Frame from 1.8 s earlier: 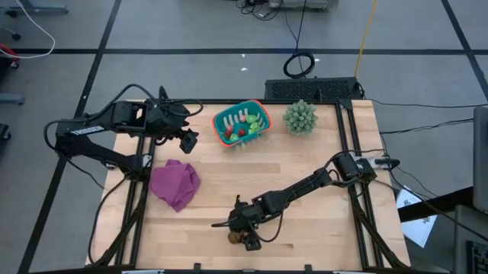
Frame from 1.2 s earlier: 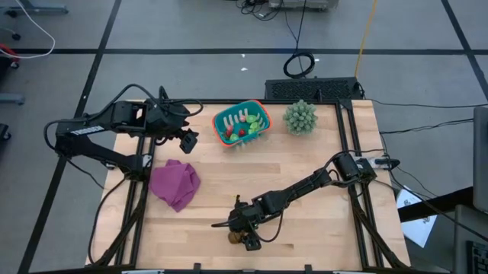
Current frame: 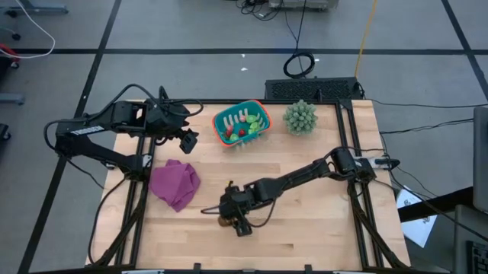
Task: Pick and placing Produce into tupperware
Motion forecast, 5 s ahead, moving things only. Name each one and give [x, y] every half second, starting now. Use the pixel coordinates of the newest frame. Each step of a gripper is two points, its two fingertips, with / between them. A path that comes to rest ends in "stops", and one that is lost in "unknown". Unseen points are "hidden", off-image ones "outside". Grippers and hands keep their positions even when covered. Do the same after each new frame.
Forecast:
brown kiwi: [224, 221] [218, 191] [219, 141] [238, 107] [248, 111] [246, 119] [246, 122] stops
robot's right gripper: [230, 225]/[227, 213] [223, 196]/[221, 184] [223, 149]/[224, 137] [239, 112]/[244, 102] [247, 117]/[252, 109] [245, 124]/[250, 116] [245, 128]/[250, 120] [244, 128]/[249, 119] [240, 122]/[245, 113] [241, 141]/[243, 128] [267, 175]/[264, 159]

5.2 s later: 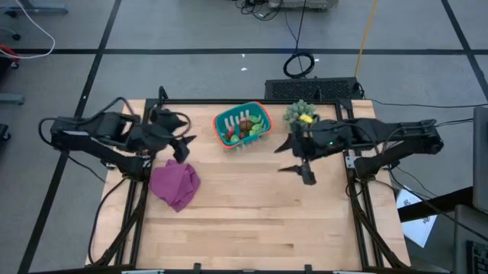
robot's left gripper: [190, 124]/[198, 136] [166, 129]/[174, 139] [190, 152]/[193, 164] [194, 147]/[198, 159] [195, 143]/[198, 156] [198, 141]/[200, 152] [199, 147]/[201, 158] [199, 150]/[201, 161] [199, 151]/[201, 161] [198, 146]/[201, 157] [199, 145]/[201, 156]
robot's right gripper: [277, 171]/[273, 155] [307, 153]/[305, 137] [313, 172]/[309, 156] [312, 157]/[311, 142] [310, 155]/[309, 140] [308, 154]/[306, 140] [314, 156]/[310, 142] [308, 157]/[305, 144] stops

